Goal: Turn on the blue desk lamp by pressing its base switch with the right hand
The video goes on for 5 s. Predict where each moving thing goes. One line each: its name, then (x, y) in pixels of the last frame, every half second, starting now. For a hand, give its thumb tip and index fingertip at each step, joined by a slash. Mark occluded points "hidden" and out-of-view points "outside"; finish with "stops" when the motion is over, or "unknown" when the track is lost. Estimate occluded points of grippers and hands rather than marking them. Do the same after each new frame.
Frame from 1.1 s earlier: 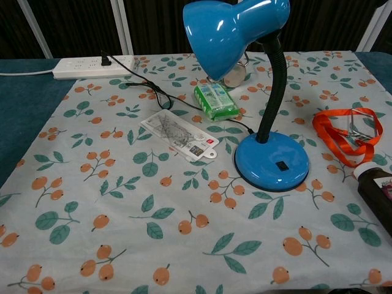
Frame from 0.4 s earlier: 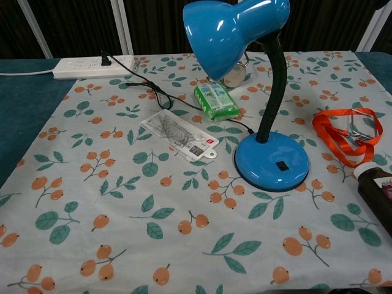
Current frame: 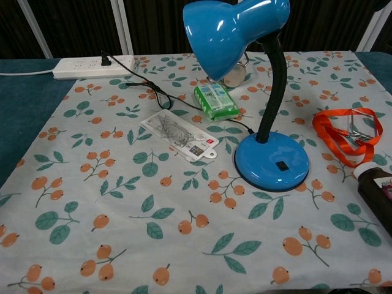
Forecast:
right robot hand: (391, 29)/(374, 10) (391, 52)/(375, 31) (391, 113)/(373, 88) (354, 153)/(320, 125) (319, 178)/(289, 151) (313, 184)/(284, 164) (307, 182)/(279, 165) (307, 184)/(280, 166) (311, 187)/(283, 168) (314, 189)/(285, 170) (338, 136)/(310, 118)

